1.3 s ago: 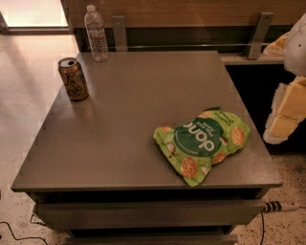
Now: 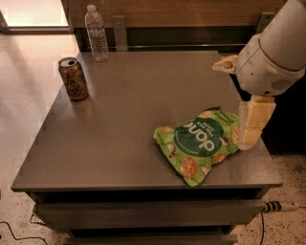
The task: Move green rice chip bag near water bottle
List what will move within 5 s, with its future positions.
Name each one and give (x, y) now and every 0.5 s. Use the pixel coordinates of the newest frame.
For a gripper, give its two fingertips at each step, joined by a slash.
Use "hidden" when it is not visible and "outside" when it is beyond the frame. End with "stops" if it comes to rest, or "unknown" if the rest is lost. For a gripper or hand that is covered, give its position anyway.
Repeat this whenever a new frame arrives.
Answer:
green rice chip bag: (202, 143) (202, 143) (202, 143) (201, 142) (201, 141) (201, 139) (201, 130) (202, 96) (198, 72) (190, 51) (182, 31)
robot gripper: (213, 68)/(244, 147) (195, 85)/(231, 153) (186, 97)/(221, 158) (185, 114)/(212, 161) (186, 122)/(207, 159) (187, 123)/(204, 156) (189, 116)/(202, 145) (190, 84)/(206, 110) (187, 59)/(201, 85) (182, 39)/(192, 65) (177, 18)/(183, 44)

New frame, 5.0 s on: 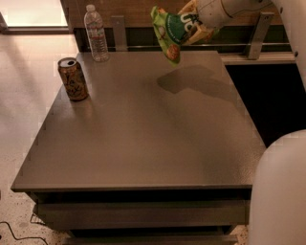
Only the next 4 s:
green rice chip bag: (182, 31) (180, 29) (179, 29) (174, 29) (162, 27) (149, 38) (145, 42) (142, 42) (142, 50)
robot gripper: (177, 18)/(183, 44) (175, 17)/(180, 42) (174, 18)/(178, 43) (169, 18)/(174, 42) (156, 16)/(163, 39) (144, 26)/(152, 49) (139, 31)/(148, 53) (137, 30)/(145, 52) (131, 24)/(141, 53)

